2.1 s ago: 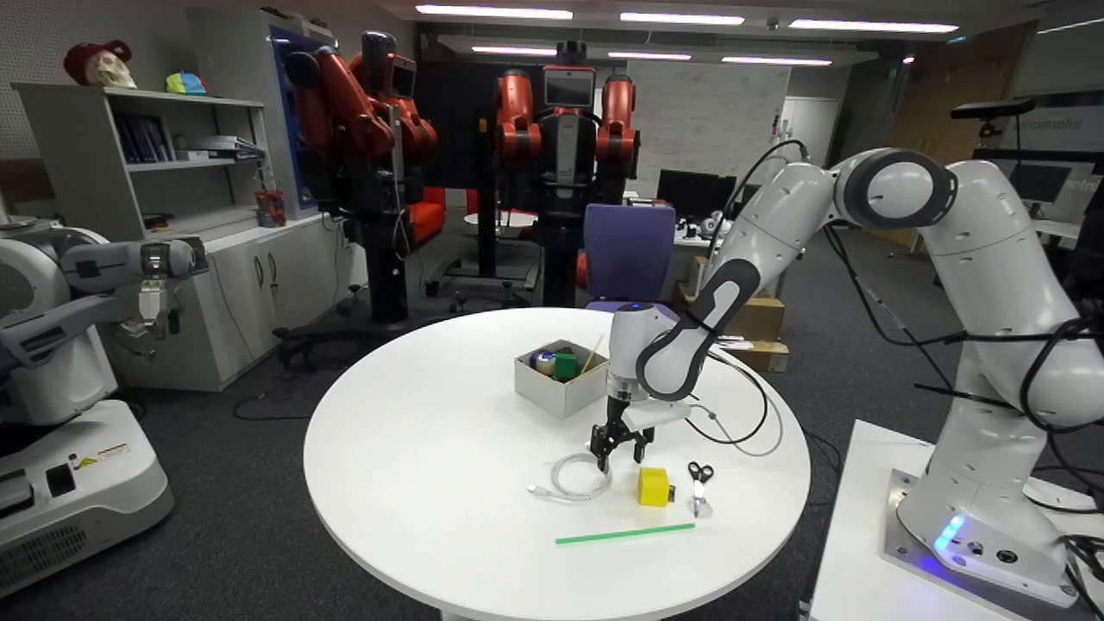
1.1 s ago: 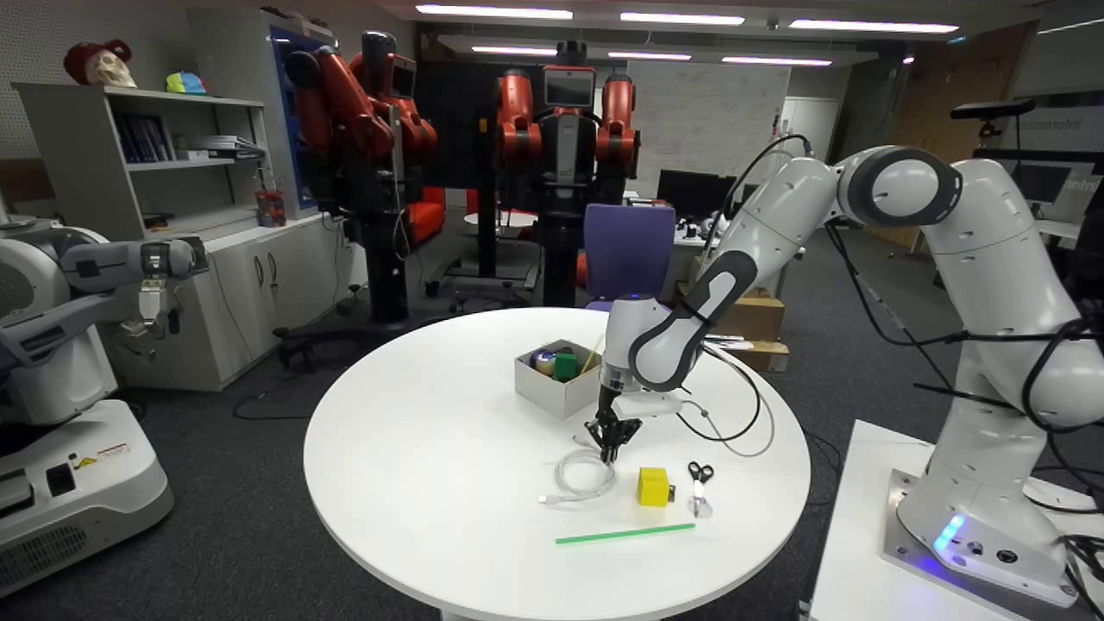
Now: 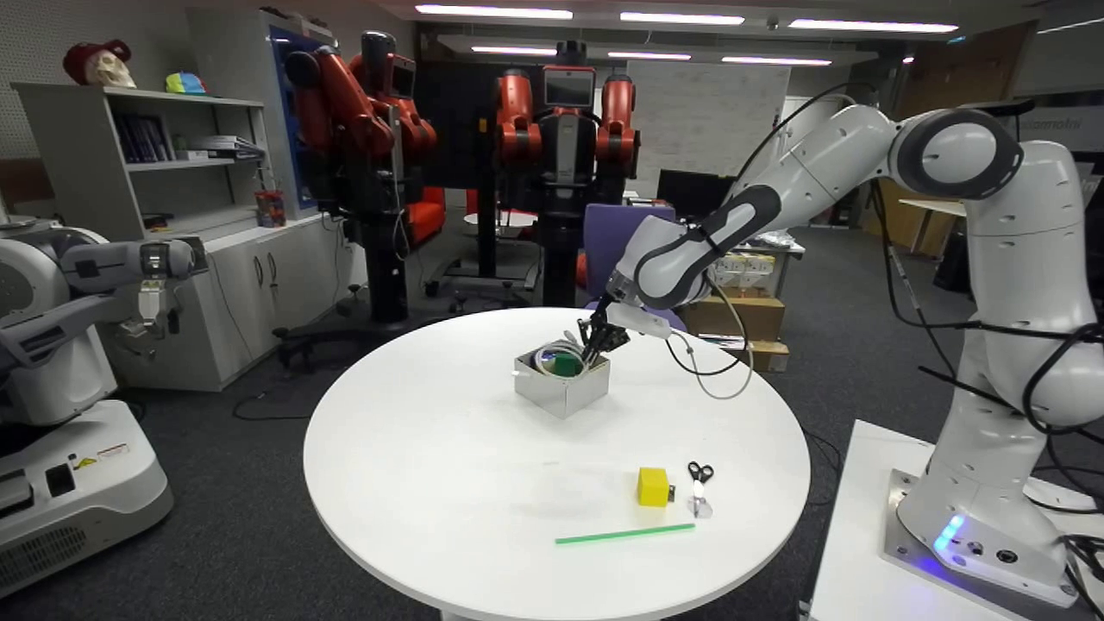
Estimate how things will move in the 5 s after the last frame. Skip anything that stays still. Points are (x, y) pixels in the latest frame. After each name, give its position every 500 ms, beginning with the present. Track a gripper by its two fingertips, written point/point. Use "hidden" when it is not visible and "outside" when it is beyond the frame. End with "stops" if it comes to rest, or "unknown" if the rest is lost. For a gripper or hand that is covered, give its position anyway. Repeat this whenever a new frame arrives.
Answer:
gripper: (587, 362)/(585, 362) (598, 350)/(596, 349) (604, 351)/(594, 348) (607, 362)/(579, 354) (622, 383)/(587, 377) (651, 419)/(615, 420) (683, 446)/(646, 453) (680, 454)/(640, 454) (673, 465)/(633, 459) (682, 479)/(640, 474) (670, 480)/(642, 478)

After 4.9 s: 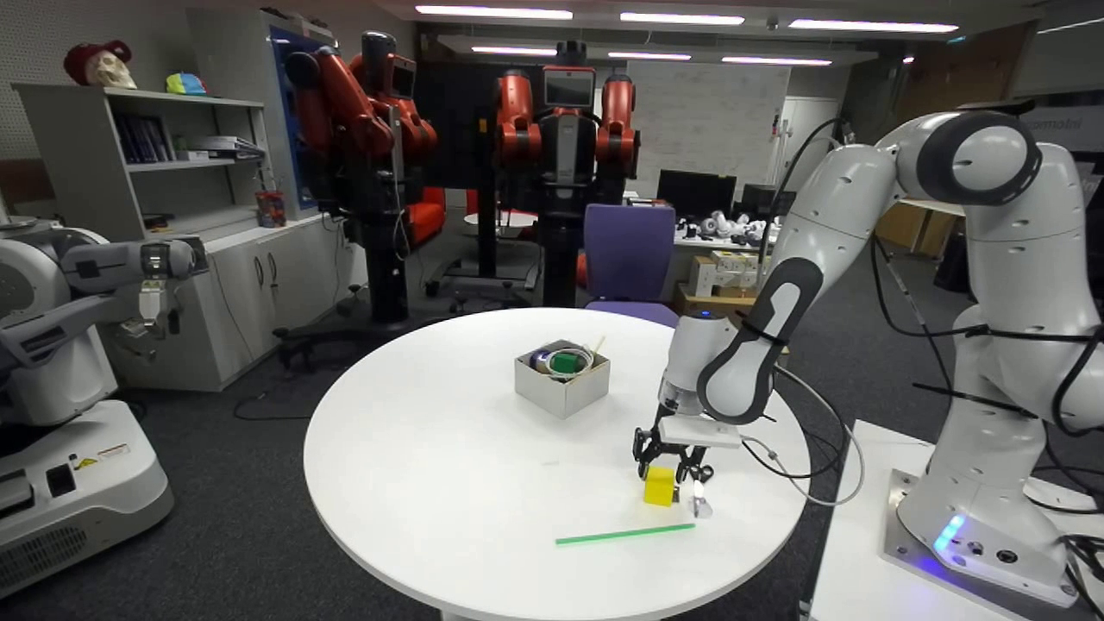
yellow block: (659, 486) (654, 483) (640, 461) (614, 386) (596, 368) (579, 356) (568, 367) stops
gripper: (676, 479)/(642, 477) (663, 478)/(637, 475) (649, 457)/(624, 452) (625, 385)/(604, 377) (605, 348)/(585, 340) (592, 352)/(572, 345) (595, 354)/(563, 344) (594, 357)/(561, 347) (603, 354)/(570, 341) (632, 385)/(594, 379) (700, 420)/(662, 425)

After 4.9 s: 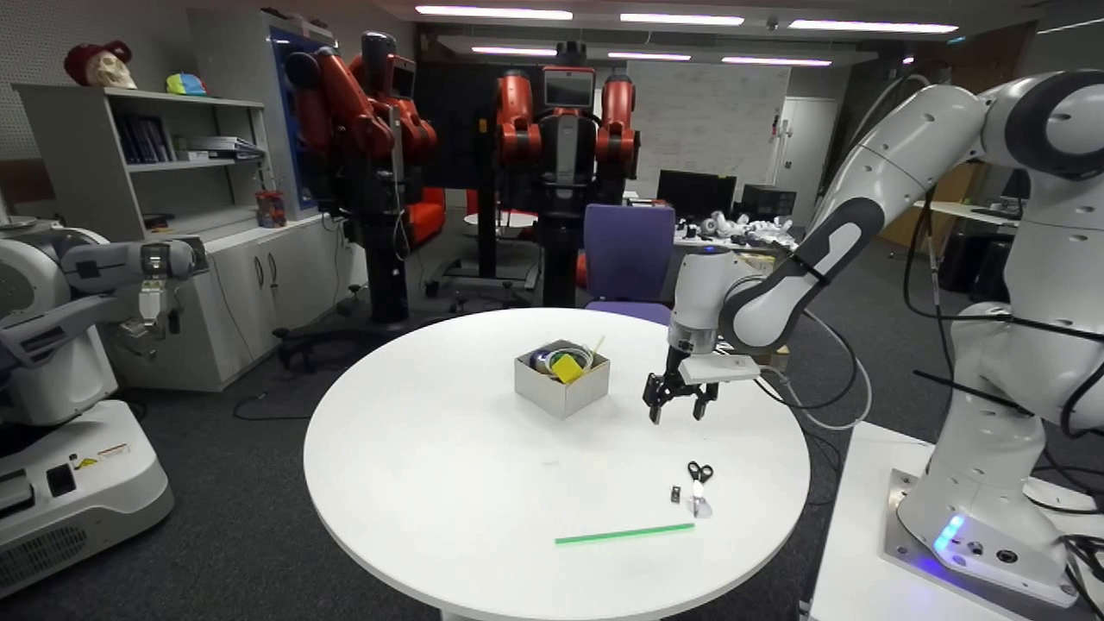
gripper: (691, 416)/(652, 419) (724, 436)/(685, 444) (712, 458)/(672, 458) (720, 471)/(680, 470) (728, 480)/(686, 479) (714, 479)/(683, 478) (698, 476)/(684, 476) (681, 454)/(681, 454) (687, 448)/(674, 446) (701, 446)/(667, 441) (708, 453)/(667, 450)

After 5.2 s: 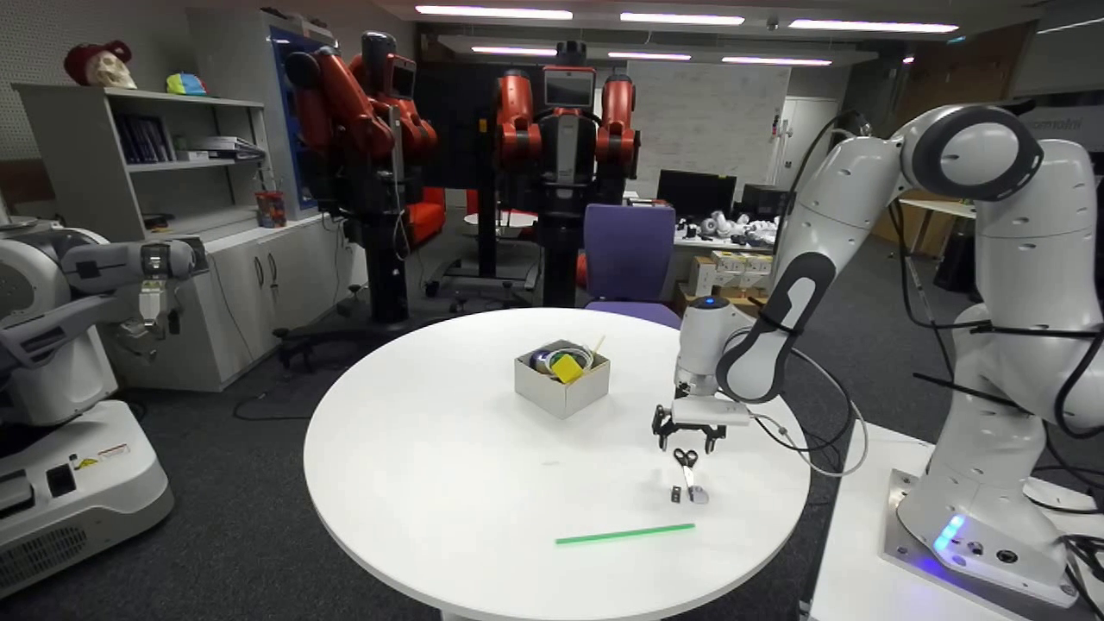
black-handled scissors: (687, 469) (687, 469) (687, 469) (687, 469) (681, 466) (678, 462) (662, 425) (638, 371) (617, 321) (607, 309) (594, 323)
small shiny silver object: (697, 495) (697, 495) (697, 495) (697, 495) (697, 495) (695, 493) (680, 485) stops
gripper: (704, 451)/(664, 448) (700, 454)/(661, 454) (700, 454)/(661, 453) (698, 455)/(663, 454) (687, 454)/(665, 453) (685, 452)/(663, 450) (669, 417)/(648, 413) (650, 369)/(630, 360) (629, 315)/(612, 303) (624, 299)/(608, 288) (609, 316)/(593, 307)

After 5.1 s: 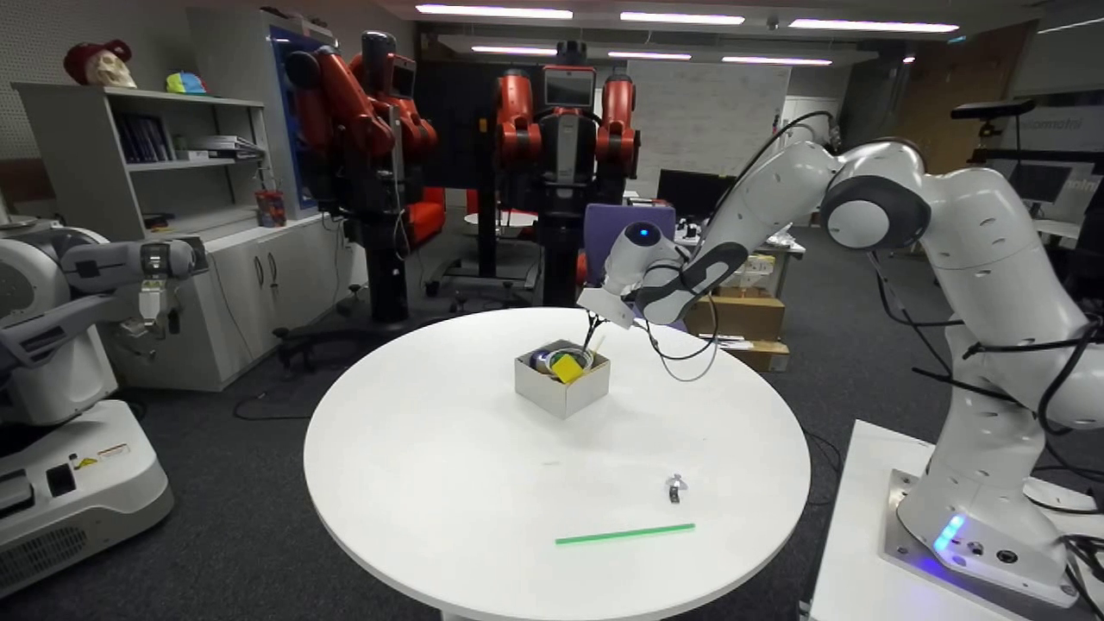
black-handled scissors: (590, 328) (583, 337) (582, 343) (583, 353) stops
gripper: (606, 319)/(589, 310) (599, 322)/(582, 314) (594, 328)/(577, 320) (596, 332)/(572, 321) (600, 334)/(570, 321) (613, 333)/(580, 324) (647, 366)/(611, 362) (687, 424)/(652, 426) (700, 452)/(664, 458) (690, 473)/(656, 482) (682, 483)/(658, 491)

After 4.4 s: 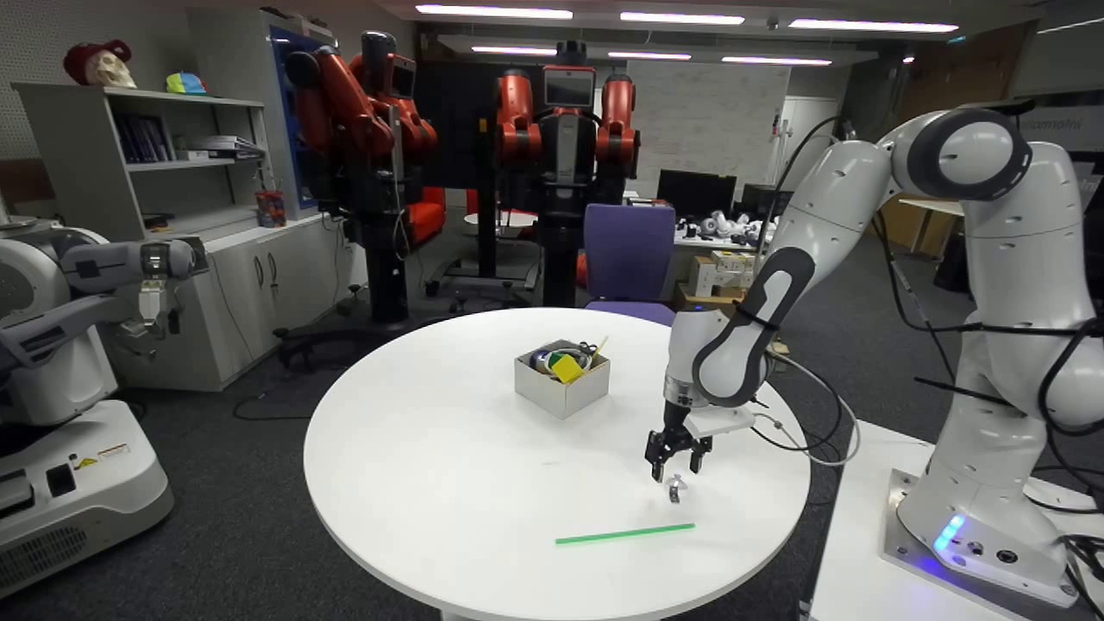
small shiny silver object: (676, 483) (673, 481) (669, 480) (649, 426) (629, 373) (611, 339) (596, 343) (581, 347) stops
gripper: (691, 471)/(658, 479) (685, 482)/(657, 490) (670, 485)/(661, 488) (650, 456)/(649, 456) (630, 383)/(630, 383) (606, 334)/(606, 334) (583, 341)/(583, 341) (582, 347)/(574, 346) (587, 344)/(561, 340) (596, 345)/(561, 340) (640, 366)/(604, 367)

